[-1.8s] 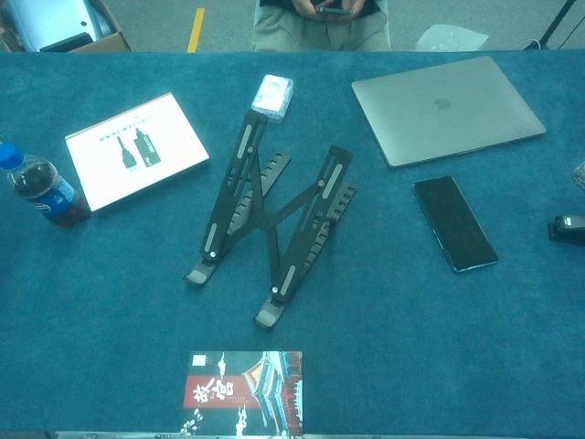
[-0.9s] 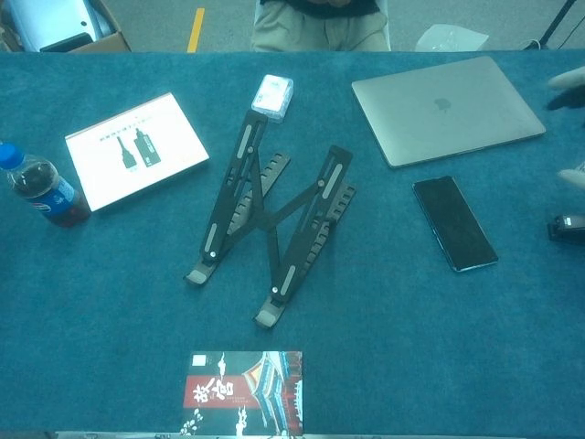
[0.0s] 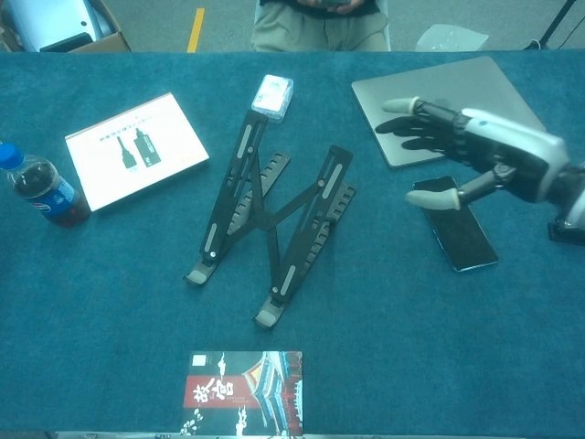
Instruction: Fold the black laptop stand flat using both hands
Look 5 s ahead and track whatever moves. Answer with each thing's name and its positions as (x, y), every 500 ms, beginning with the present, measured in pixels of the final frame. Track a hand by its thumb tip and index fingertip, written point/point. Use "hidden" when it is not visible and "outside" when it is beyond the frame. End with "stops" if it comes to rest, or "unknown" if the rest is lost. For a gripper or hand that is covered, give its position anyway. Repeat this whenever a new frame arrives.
black folding laptop stand: (269, 220) (264, 222) (255, 226) (245, 232) (237, 241) (233, 246) (233, 247) (229, 252) (220, 254) stops
right robot hand: (408, 197)/(382, 106) (342, 203)/(321, 117) (301, 216)/(275, 125) (268, 249)/(230, 145) (236, 307)/(184, 191) (230, 334)/(177, 217) (231, 331)/(189, 225) (229, 352)/(190, 251) (241, 350)/(200, 245) (253, 360)/(214, 258) (262, 361)/(226, 261)

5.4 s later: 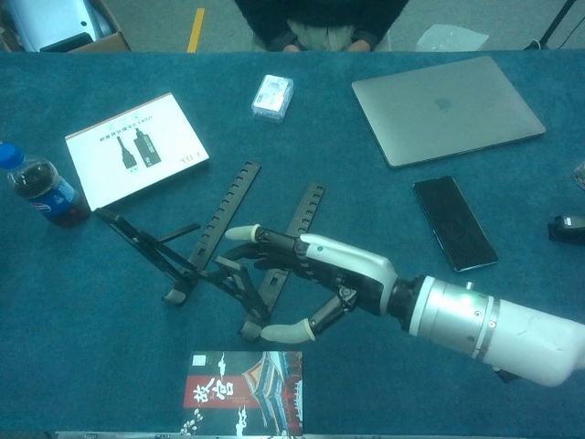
left robot hand: outside outside outside (0, 102)/(87, 166) (33, 102)/(121, 166) (96, 120)/(174, 183) (125, 147)/(193, 206) (131, 156)/(194, 214) (130, 161)/(189, 217) (120, 158)/(181, 214) (104, 132)/(170, 188)
right robot hand: (261, 333)/(226, 234) (292, 326)/(250, 218) (318, 309)/(273, 198) (327, 325)/(277, 212) (333, 331)/(282, 219) (342, 324)/(292, 216) (350, 318)/(301, 212) (354, 318)/(304, 212) (357, 319)/(306, 211) (359, 327)/(304, 215) (359, 349)/(292, 233)

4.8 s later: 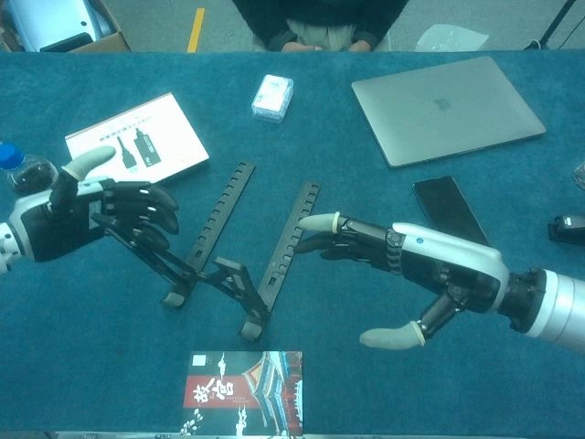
black folding laptop stand: (218, 256) (218, 256) (218, 256) (218, 256) (222, 251) (236, 235) (242, 242) stops
left robot hand: (113, 150)/(177, 208) (90, 105)/(159, 159) (80, 110)/(143, 139) (72, 113)/(126, 121) (62, 114)/(116, 120) (61, 128)/(112, 131) (99, 172)/(123, 169) (128, 225)/(144, 194) (151, 240)/(188, 169) (178, 241)/(232, 172) (181, 233)/(240, 175)
right robot hand: (360, 338)/(298, 223) (358, 366)/(284, 248) (364, 402)/(273, 293) (349, 427)/(250, 332) (289, 411)/(206, 318) (289, 349)/(228, 260) (327, 317)/(266, 228) (352, 285)/(297, 196) (367, 276)/(307, 167) (371, 267)/(300, 153) (361, 277)/(282, 185)

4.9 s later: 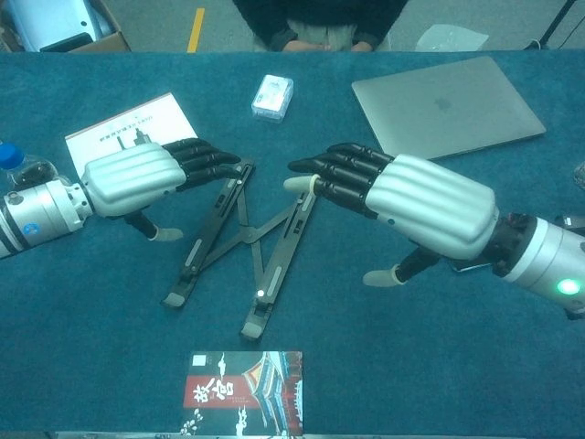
black folding laptop stand: (244, 245) (244, 245) (244, 245) (252, 247) (269, 250) (277, 251) (277, 251) (277, 251) (277, 250) (274, 250) (269, 250)
left robot hand: (182, 234)/(240, 175) (178, 230)/(237, 177) (183, 240)/(239, 184) (195, 250)/(250, 194) (214, 258)/(269, 200) (220, 257)/(274, 199) (221, 255)/(273, 197) (223, 257)/(272, 196) (224, 259)/(270, 197) (224, 262)/(264, 198) (227, 264)/(264, 199)
right robot hand: (364, 279)/(284, 185) (351, 270)/(274, 185) (348, 272)/(274, 183) (352, 271)/(281, 178) (364, 264)/(295, 171) (367, 259)/(296, 180) (350, 262)/(275, 200) (342, 264)/(266, 213) (331, 260)/(257, 212) (323, 254)/(248, 202) (311, 253)/(237, 200)

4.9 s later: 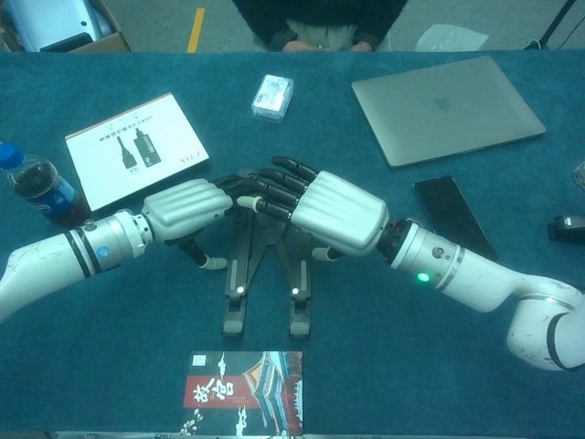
left robot hand: (227, 263)/(264, 198) (228, 265)/(265, 199) (219, 251)/(259, 185) (195, 217)/(238, 147) (167, 184)/(206, 106) (153, 167)/(186, 84) (149, 163)/(178, 78) (150, 163)/(177, 78) (150, 164)/(177, 78) (154, 166)/(183, 80) (158, 166)/(186, 80)
right robot hand: (313, 253)/(238, 201) (303, 250)/(234, 197) (302, 252)/(229, 190) (322, 264)/(235, 200) (325, 263)/(231, 217) (313, 260)/(218, 231) (306, 264)/(213, 245) (305, 269)/(214, 249) (303, 271)/(211, 249) (301, 271)/(208, 244) (292, 266)/(201, 235)

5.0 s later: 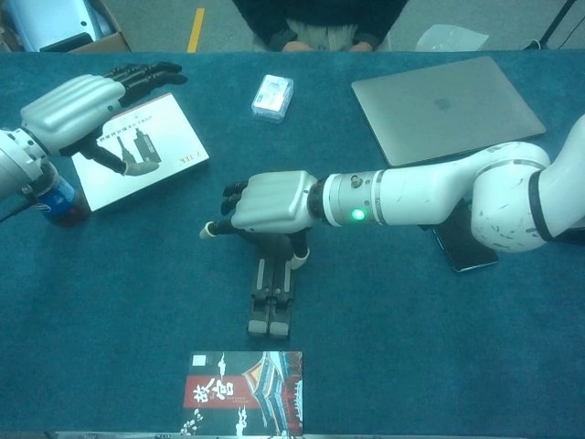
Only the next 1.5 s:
left robot hand: (158, 166)/(186, 80) (147, 152)/(171, 65) (89, 146)/(104, 57) (42, 174)/(56, 72)
right robot hand: (292, 266)/(201, 235) (296, 229)/(208, 174) (418, 145)/(372, 41) (558, 154)/(564, 30)

